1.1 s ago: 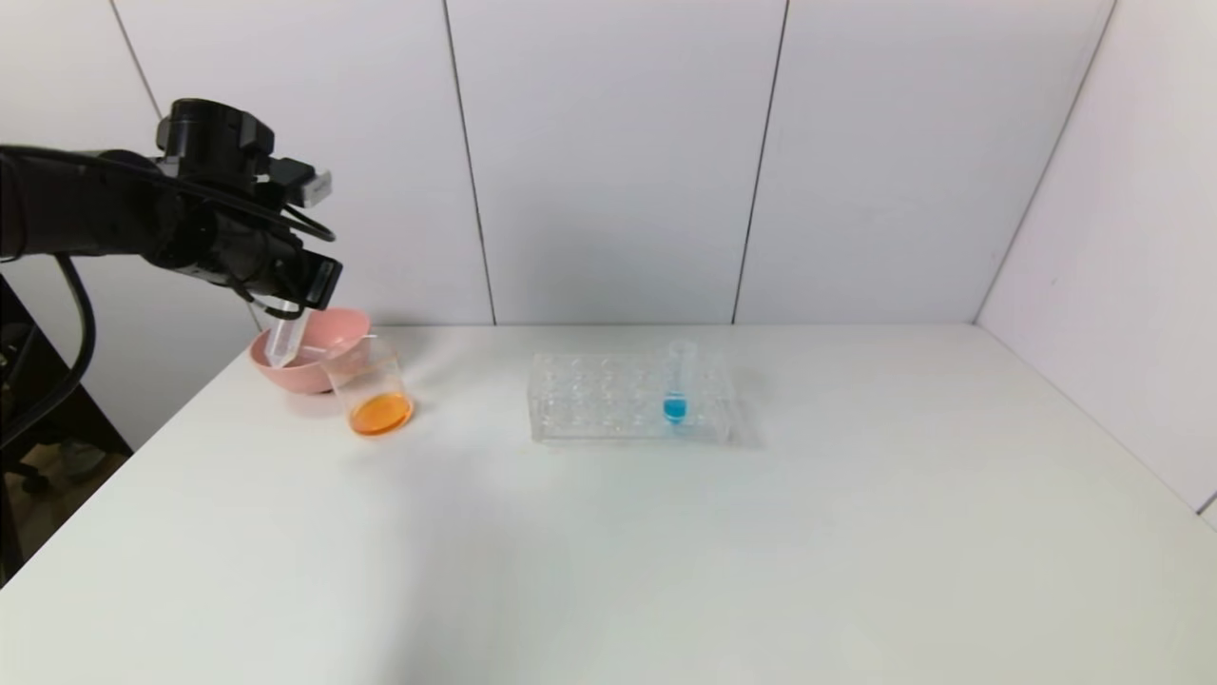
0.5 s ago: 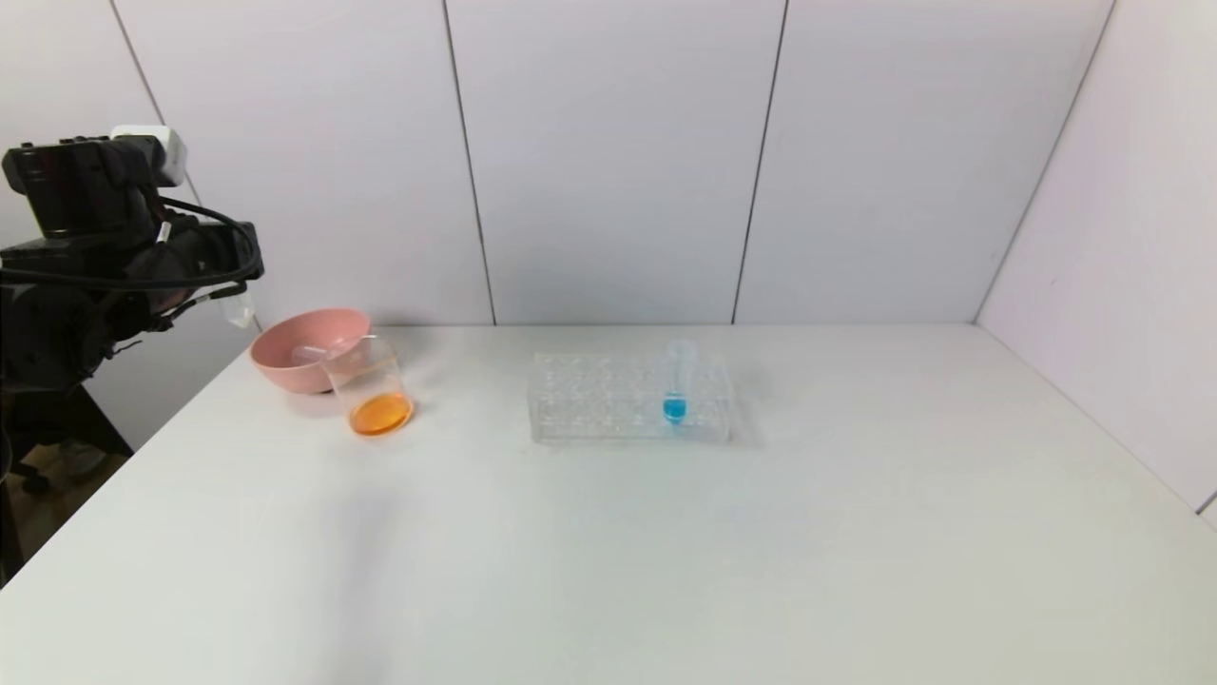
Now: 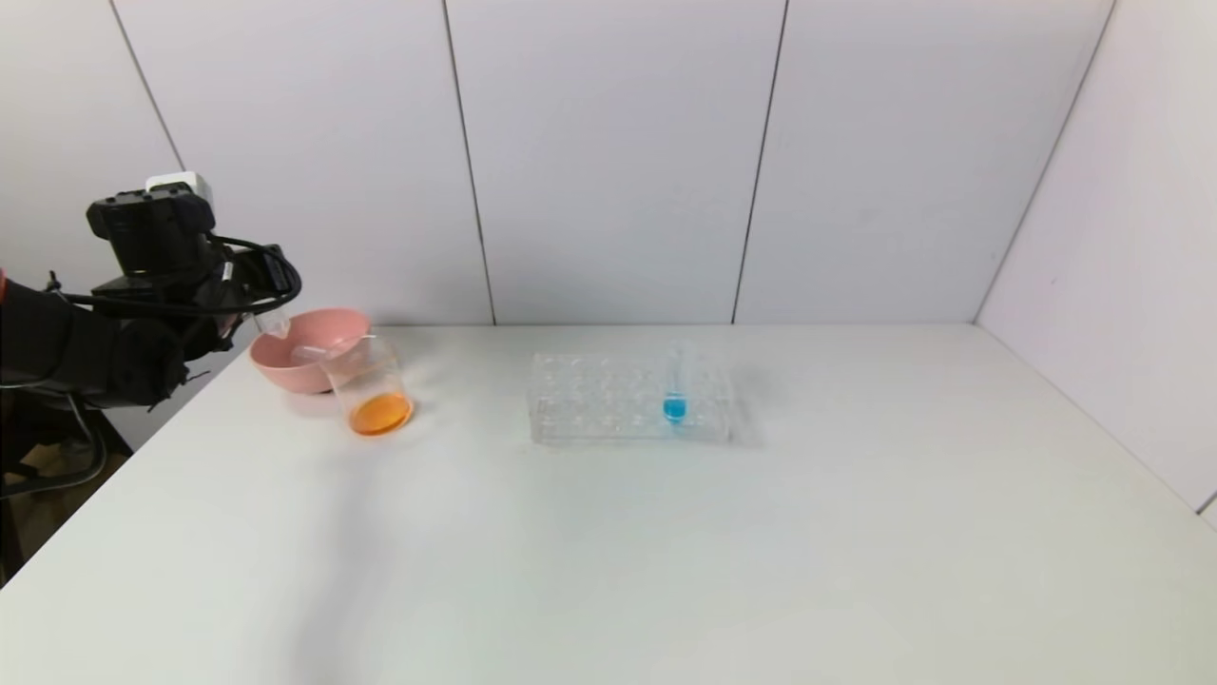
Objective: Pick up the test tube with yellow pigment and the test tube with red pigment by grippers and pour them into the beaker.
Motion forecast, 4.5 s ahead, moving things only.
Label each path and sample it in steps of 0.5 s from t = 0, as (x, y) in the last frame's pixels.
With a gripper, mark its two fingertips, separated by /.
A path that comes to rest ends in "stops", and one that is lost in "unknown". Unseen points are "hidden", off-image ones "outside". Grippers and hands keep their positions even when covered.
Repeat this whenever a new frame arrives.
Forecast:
empty clear test tube: (268, 299) (294, 310) (304, 339) (295, 343) stops
robot's left gripper: (238, 260)/(260, 256) (263, 268)/(288, 263) (238, 270)/(310, 255) (200, 257)/(294, 240) (96, 303)/(219, 291) outside/(6, 443) outside outside stops

